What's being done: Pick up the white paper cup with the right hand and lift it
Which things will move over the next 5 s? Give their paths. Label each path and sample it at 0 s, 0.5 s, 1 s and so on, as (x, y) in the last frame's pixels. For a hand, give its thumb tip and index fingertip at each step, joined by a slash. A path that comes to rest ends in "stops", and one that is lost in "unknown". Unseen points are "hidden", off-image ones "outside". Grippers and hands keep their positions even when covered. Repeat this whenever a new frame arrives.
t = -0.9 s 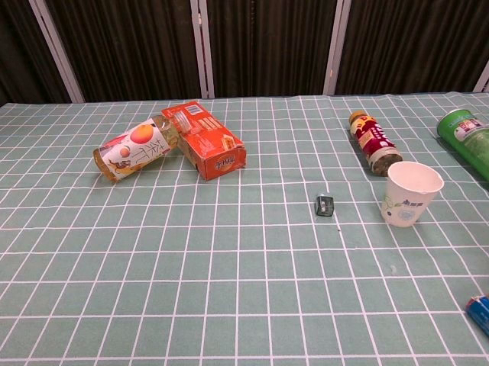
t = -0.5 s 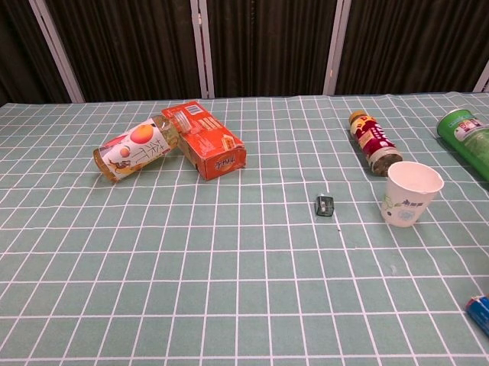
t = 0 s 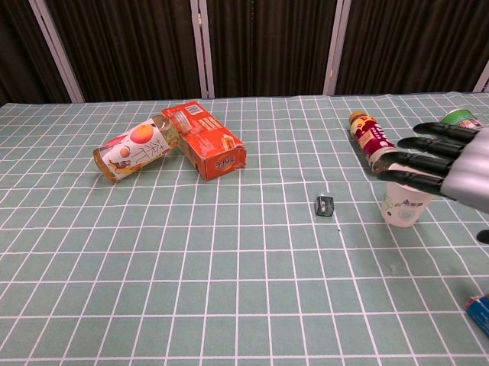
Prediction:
white paper cup: (409, 194) (409, 194) (411, 194) (406, 188) (391, 196) (375, 222) (378, 238) (384, 245) (383, 241) (383, 234) (359, 199)
five-fingered robot hand: (478, 237)/(378, 175) (426, 219)/(346, 195) (419, 213)/(365, 196) (413, 204)/(369, 187) (399, 213)/(357, 187) (387, 248)/(336, 201) (401, 266)/(320, 208) (414, 267)/(320, 233) (412, 267)/(334, 242) (395, 255)/(339, 231) (361, 223)/(316, 176)

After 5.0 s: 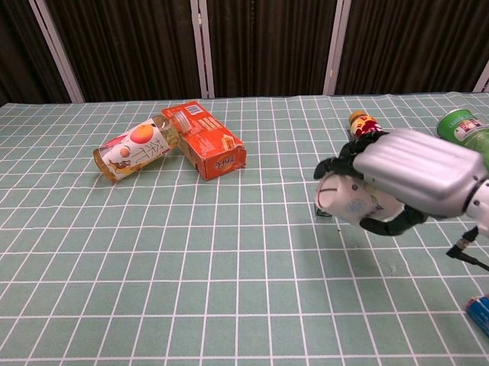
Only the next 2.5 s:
white paper cup: (359, 199) (320, 162) (316, 165) (318, 169) (330, 184) (337, 194)
five-fingered robot hand: (361, 223)/(316, 176) (314, 180)/(297, 133) (309, 181)/(297, 138) (312, 186)/(299, 140) (318, 196)/(303, 138) (356, 186)/(334, 104)

